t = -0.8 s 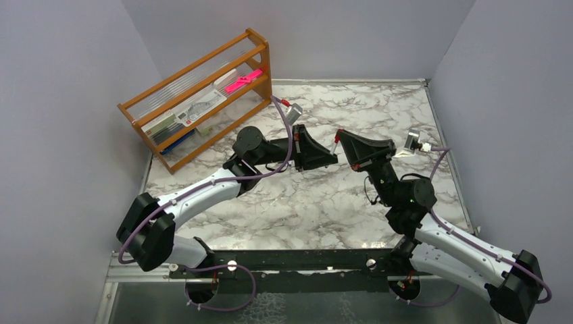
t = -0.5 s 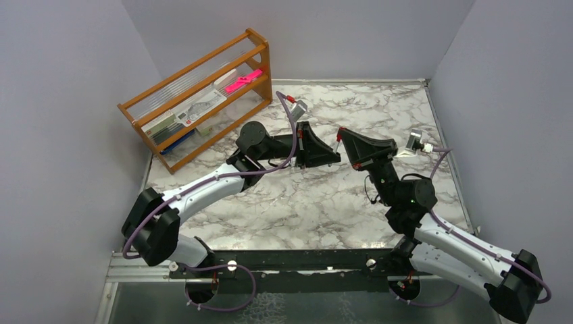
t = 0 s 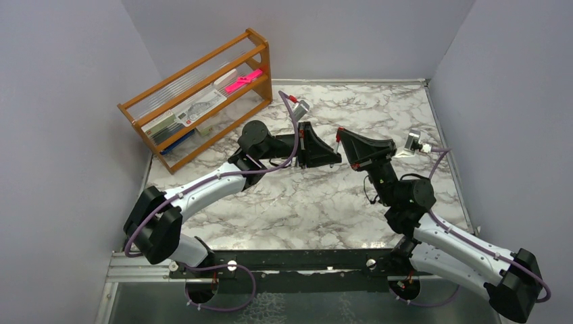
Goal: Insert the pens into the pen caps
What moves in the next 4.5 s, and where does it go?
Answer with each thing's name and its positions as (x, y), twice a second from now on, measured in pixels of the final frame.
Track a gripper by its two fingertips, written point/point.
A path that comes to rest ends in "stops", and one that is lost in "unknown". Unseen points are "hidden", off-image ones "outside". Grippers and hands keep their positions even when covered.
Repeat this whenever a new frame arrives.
white pen with red cap: (336, 149) (314, 105) (294, 149) (293, 154) (296, 159) stops
robot's left gripper: (341, 153)/(341, 153) (324, 113)/(324, 113) (299, 155)/(300, 155) (293, 162)/(298, 162) (286, 150)/(300, 152) (266, 133)/(285, 136) (263, 138)/(281, 141) (258, 139)/(277, 141) stops
robot's right gripper: (334, 135)/(335, 134) (311, 182)/(314, 178) (320, 186)/(327, 185) (322, 188)/(329, 187) (322, 188)/(331, 187) (321, 184)/(333, 182) (321, 185)/(333, 183) (323, 183)/(334, 181) (327, 184)/(337, 183) (328, 185)/(337, 184)

